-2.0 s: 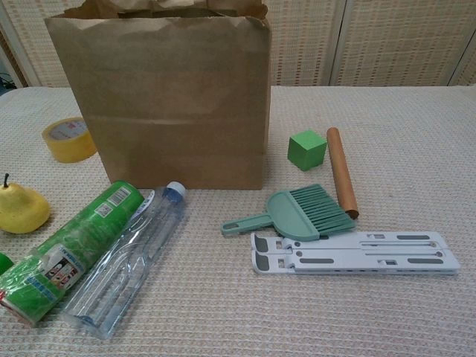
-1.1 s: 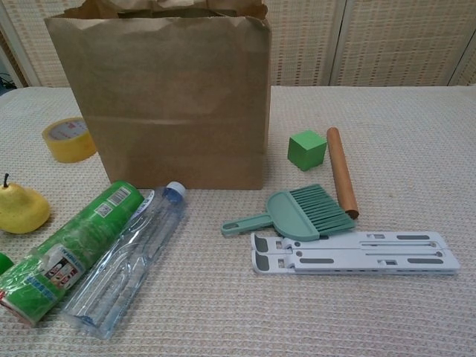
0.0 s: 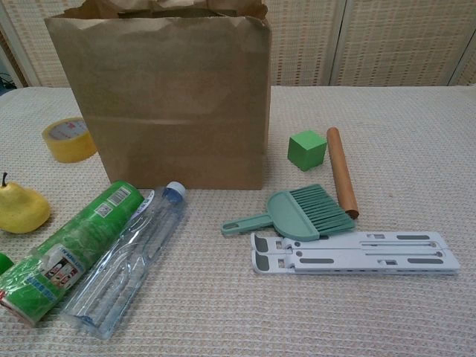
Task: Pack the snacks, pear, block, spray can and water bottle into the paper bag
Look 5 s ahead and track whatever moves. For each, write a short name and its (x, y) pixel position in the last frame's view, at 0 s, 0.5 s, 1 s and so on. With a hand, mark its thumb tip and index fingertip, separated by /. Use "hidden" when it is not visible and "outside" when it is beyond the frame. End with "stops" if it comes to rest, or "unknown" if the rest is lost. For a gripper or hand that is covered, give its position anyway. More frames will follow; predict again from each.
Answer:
foil snack packet: hidden hidden hidden (1, 213) hidden hidden hidden (131, 5) hidden hidden hidden

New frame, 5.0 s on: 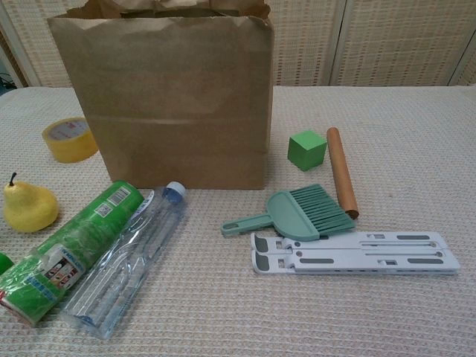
yellow pear: (30, 207) (30, 207) (29, 206) (26, 188) (0, 106) hidden (141, 5) (158, 10) hidden hidden hidden
left robot hand: outside (10, 217)/(71, 167) (14, 224)/(70, 183) (20, 207)/(60, 179) outside outside (144, 11)/(167, 0) (128, 28)/(150, 0) (31, 18)/(50, 0) outside outside

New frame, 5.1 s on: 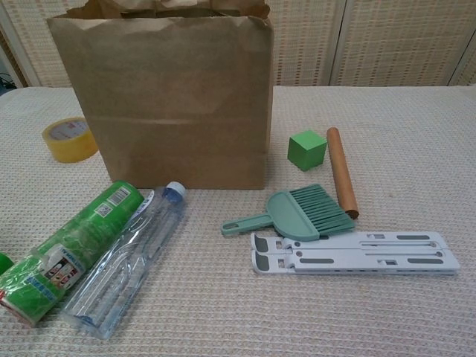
green-capped spray can: (4, 264) (4, 264) (4, 263) (6, 260) hidden hidden (159, 4) hidden hidden hidden hidden
left robot hand: outside outside (0, 278)/(11, 242) (0, 277)/(22, 249) outside outside (161, 7)/(182, 0) (162, 16)/(186, 0) (162, 25)/(190, 0) outside outside

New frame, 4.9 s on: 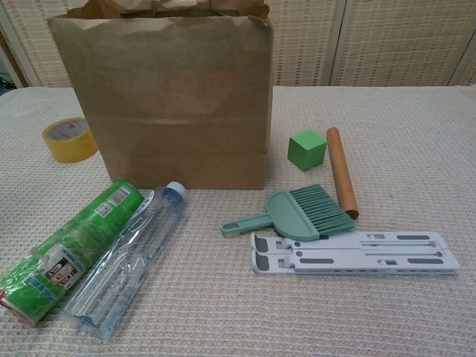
green Pringles can: (70, 253) (70, 253) (70, 253) (71, 253) (73, 253) (63, 238) (20, 160) (4, 58) hidden (132, 15) (134, 17)
clear plastic water bottle: (126, 263) (126, 263) (126, 263) (129, 263) (138, 266) stops
left robot hand: outside (0, 223)/(51, 198) (19, 247)/(84, 236) (30, 266)/(97, 266) (40, 274)/(97, 286) (35, 258)/(88, 267) (3, 172)/(39, 176) (0, 41)/(12, 32) outside (138, 6)/(156, 0) (145, 6)/(163, 0)

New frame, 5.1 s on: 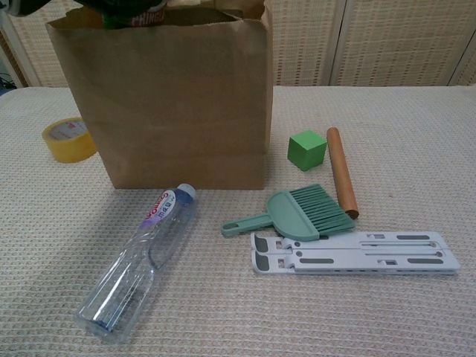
green Pringles can: (135, 18) (155, 19) (177, 19) (189, 24) hidden hidden hidden hidden hidden hidden hidden
clear plastic water bottle: (138, 266) (138, 266) (138, 266) (138, 266) (138, 266) (138, 266) (138, 266) (138, 266) (138, 266) (139, 265) (100, 252)
left robot hand: (147, 6)/(165, 0) (181, 9)/(182, 0) (196, 10)/(204, 2) (181, 20)/(223, 0) outside outside (0, 48)/(74, 38) (33, 209)/(112, 207) (89, 279)/(167, 295) (93, 294)/(170, 315) (57, 278)/(114, 299)

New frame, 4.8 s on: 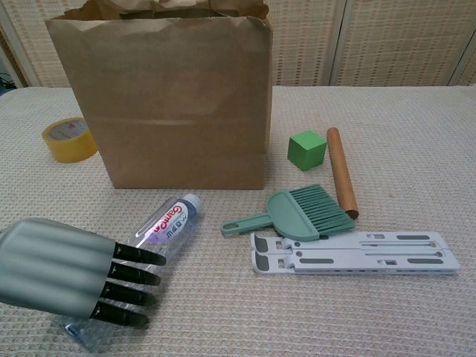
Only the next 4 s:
clear plastic water bottle: (129, 273) (57, 220) hidden hidden hidden (138, 6) (181, 12) (159, 19) (133, 28)
left robot hand: (86, 297)/(147, 323) (14, 249)/(66, 263) outside outside outside outside (181, 1)/(217, 0) outside outside

